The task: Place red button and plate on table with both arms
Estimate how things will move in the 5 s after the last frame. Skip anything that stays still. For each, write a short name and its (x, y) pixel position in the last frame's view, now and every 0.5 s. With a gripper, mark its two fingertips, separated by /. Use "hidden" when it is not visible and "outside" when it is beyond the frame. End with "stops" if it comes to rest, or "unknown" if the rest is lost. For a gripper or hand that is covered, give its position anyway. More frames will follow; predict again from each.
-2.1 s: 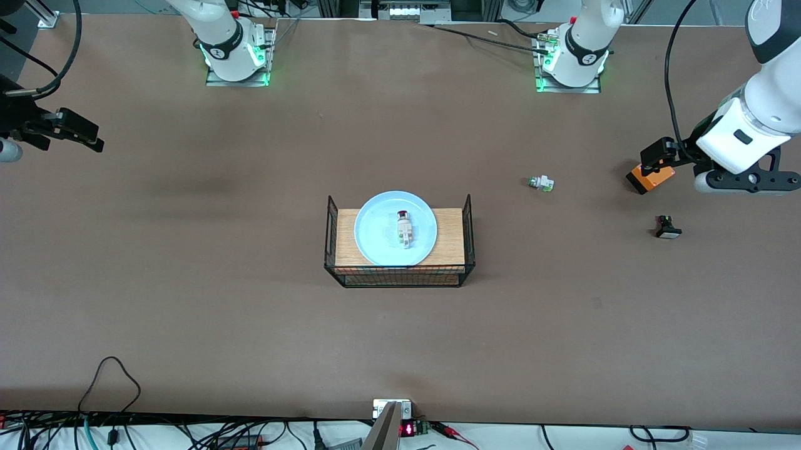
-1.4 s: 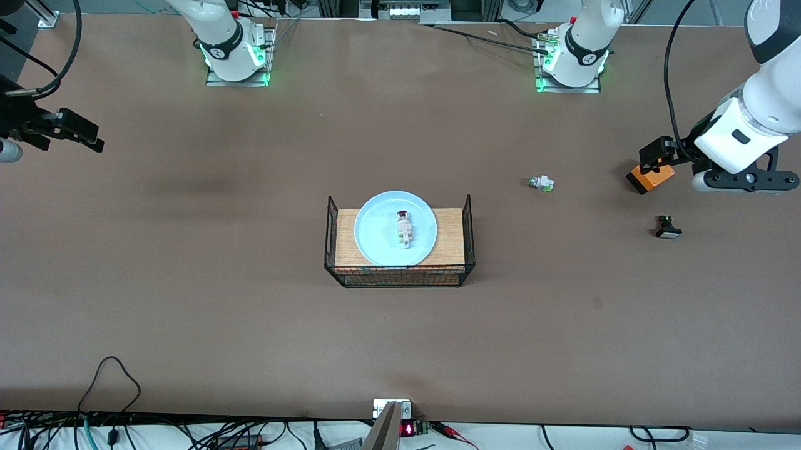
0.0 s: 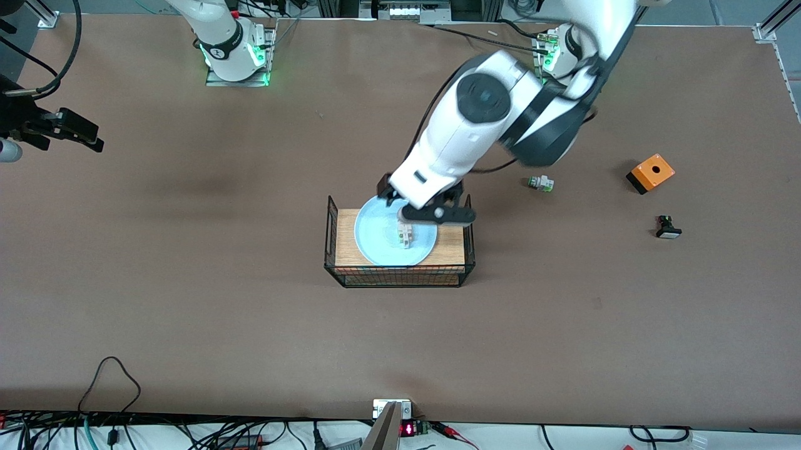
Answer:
red button with white body: (404, 229) (404, 229) (404, 229) hidden hidden hidden (616, 231) (609, 233) (601, 234) (595, 235) (595, 235)
robot's left gripper: (389, 202)/(431, 204) (379, 226)/(418, 228) (382, 226)/(419, 229) (396, 233)/(412, 234) (413, 216)/(428, 217) (536, 220)/(553, 221) (610, 234)/(625, 236) (594, 243)/(607, 245) (583, 236)/(607, 241) (595, 217)/(635, 227) (638, 184)/(689, 192)
robot's right gripper: (49, 146)/(99, 148) (50, 146)/(99, 148) (50, 146)/(100, 148) (51, 147)/(100, 149) (51, 147)/(100, 149) (52, 146)/(101, 148) (165, 143)/(209, 152) (281, 154)/(320, 166) (348, 167)/(377, 190) (355, 191)/(377, 217) (362, 203)/(372, 215)

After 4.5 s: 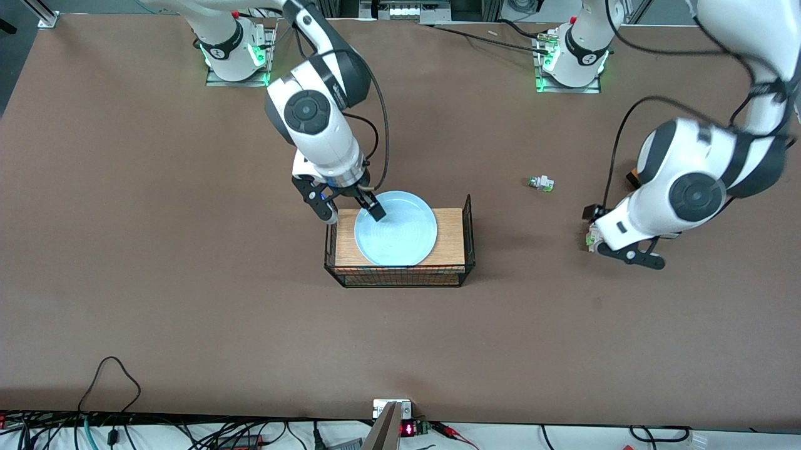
light blue plate: (396, 229) (395, 230) (394, 231) (396, 225) (369, 220) (298, 220) (217, 218) (188, 210) (199, 211) stops
robot's left gripper: (592, 220)/(631, 230) (634, 186)/(685, 195) (648, 178)/(698, 181) (651, 167)/(702, 170) stops
robot's right gripper: (355, 190)/(377, 216) (362, 202)/(373, 216) (367, 209)/(369, 211) (372, 199)/(373, 200) (351, 185)/(352, 185) (249, 207)/(250, 208) (172, 207)/(173, 207) (143, 210)/(145, 210) (163, 213)/(164, 212) (162, 215)/(168, 214) (136, 209)/(167, 207)

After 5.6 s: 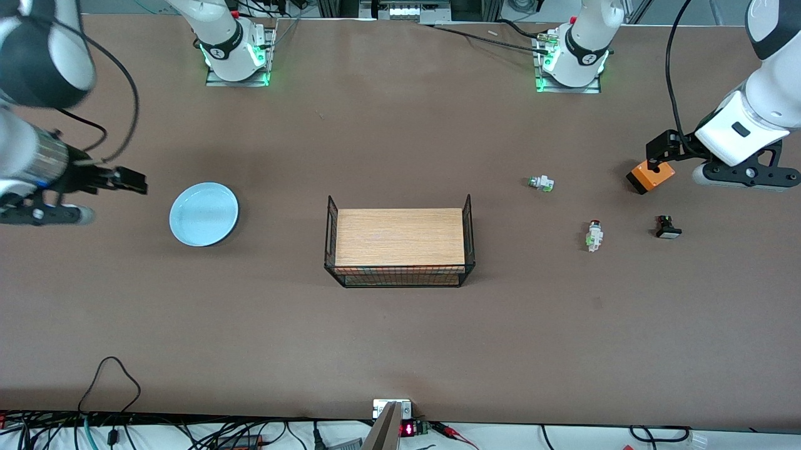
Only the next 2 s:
robot's right gripper: (97, 189)/(143, 189) (38, 162)/(90, 166) (53, 172)/(102, 176) (49, 151)/(97, 155) (46, 149)/(96, 153)

